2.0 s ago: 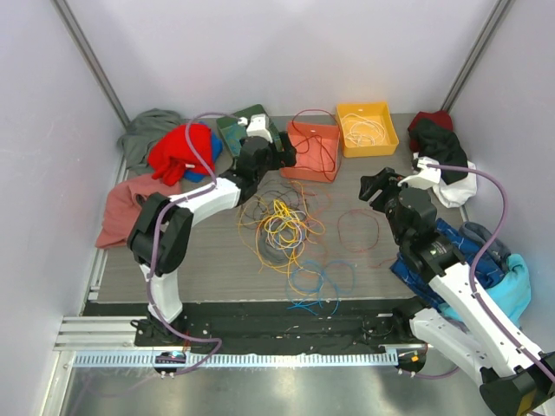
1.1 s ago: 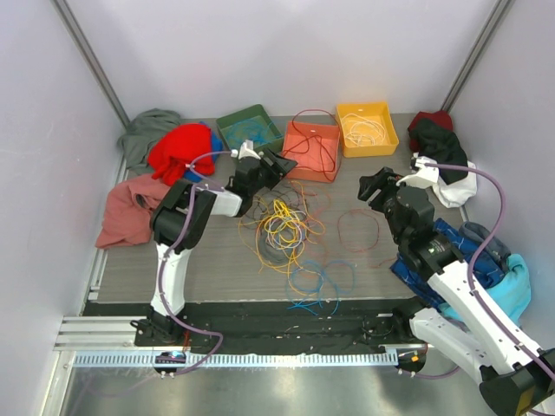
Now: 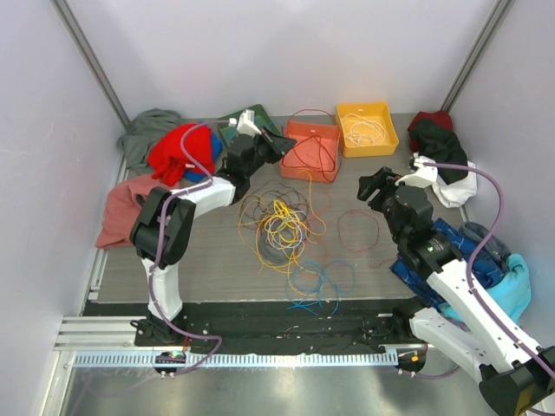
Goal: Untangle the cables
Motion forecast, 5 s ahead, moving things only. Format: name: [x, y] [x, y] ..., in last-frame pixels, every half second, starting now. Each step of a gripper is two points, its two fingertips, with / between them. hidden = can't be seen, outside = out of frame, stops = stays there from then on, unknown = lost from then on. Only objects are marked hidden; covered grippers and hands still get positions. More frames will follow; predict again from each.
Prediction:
dark red cable: [314, 146] [315, 140] [317, 146] [317, 147] [317, 138] [320, 125] [321, 118] [309, 116] [311, 114] [308, 113] [317, 113]
robot's left gripper: [294, 142]/[295, 141] [308, 118]/[309, 118] [314, 138]/[315, 138] [315, 144]/[316, 144] [312, 83]/[314, 83] [302, 38]/[304, 38] [282, 7]/[284, 8] outside outside outside outside

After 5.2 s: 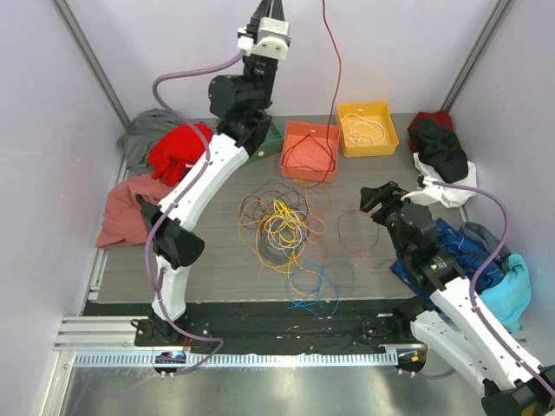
dark red cable: [322, 113] [323, 110] [324, 108] [330, 104] [329, 103] [312, 109] [310, 117] [308, 124] [308, 128] [307, 133] [309, 137]
robot's left gripper: outside outside outside outside [272, 31]/[273, 31] [277, 94]/[278, 94] [281, 106]/[282, 106] [285, 111]/[286, 111] [277, 108]/[278, 108] [268, 106]/[269, 106] [275, 115]/[276, 115]
robot's right gripper: [363, 189]/[382, 198] [336, 186]/[357, 193] [324, 173]/[344, 178] [335, 153]/[336, 153] [341, 102]/[342, 102] [327, 124]/[327, 124] [325, 136]/[325, 136] [321, 152]/[332, 153] [319, 155]/[334, 156] [327, 150]/[342, 153] [347, 137]/[362, 142]

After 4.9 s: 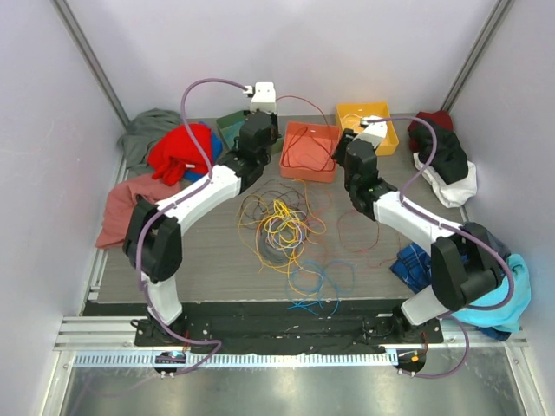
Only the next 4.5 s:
dark red cable: [308, 136] [313, 140] [315, 147] [316, 154] [319, 159] [326, 156] [315, 154] stops
robot's left gripper: [268, 112]/[269, 113] [289, 140]/[290, 140] [295, 173]/[296, 173] [321, 179]/[322, 179] [344, 168]/[345, 168] [362, 160]/[363, 160] [328, 144]/[329, 143] [308, 120]/[309, 120] [302, 140]/[303, 140] [289, 140]/[316, 139]
robot's right gripper: [342, 141]/[357, 146] [355, 138]/[370, 144] [357, 145]/[372, 152] [363, 153]/[378, 160] [366, 158]/[381, 165] [377, 153]/[392, 161] [378, 154]/[393, 162] [373, 159]/[387, 166] [370, 163]/[384, 171] [368, 166]/[381, 173]

